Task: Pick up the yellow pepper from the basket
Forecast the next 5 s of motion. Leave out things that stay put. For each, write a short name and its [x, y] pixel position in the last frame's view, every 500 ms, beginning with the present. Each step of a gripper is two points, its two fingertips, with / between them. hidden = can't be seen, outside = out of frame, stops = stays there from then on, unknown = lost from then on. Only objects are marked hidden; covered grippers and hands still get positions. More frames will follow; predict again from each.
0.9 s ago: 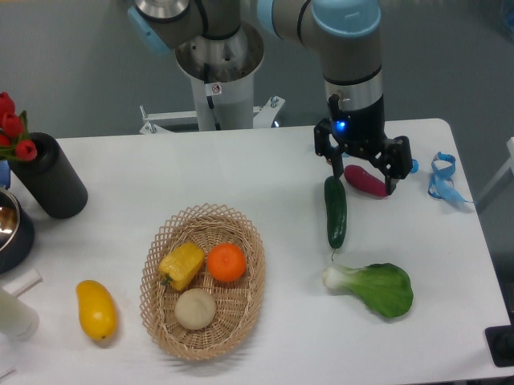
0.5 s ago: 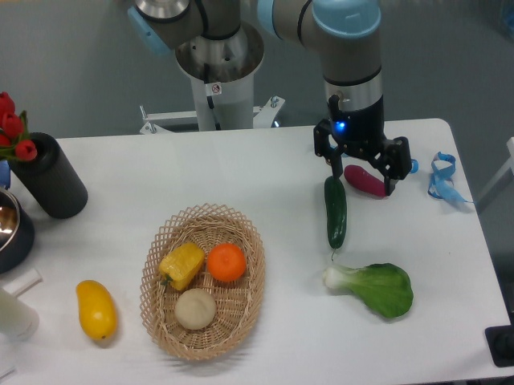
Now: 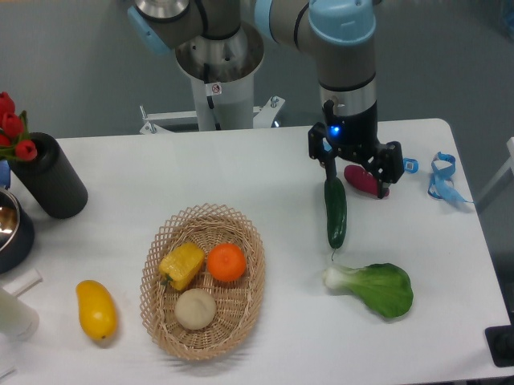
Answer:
yellow bell pepper: [181, 265] [181, 265] [181, 265] [181, 265] [181, 265] [181, 265] [181, 265] [181, 265] [180, 265] [184, 270] [221, 278]
gripper: [382, 194]/[335, 179] [370, 200]/[325, 184] [326, 232]/[279, 218] [272, 259]/[226, 245] [229, 264]/[190, 242] [211, 268]/[176, 242] [202, 271]/[168, 244] [198, 272]/[165, 245] [191, 270]/[171, 254] [187, 271]/[176, 263] [222, 279]/[208, 271]

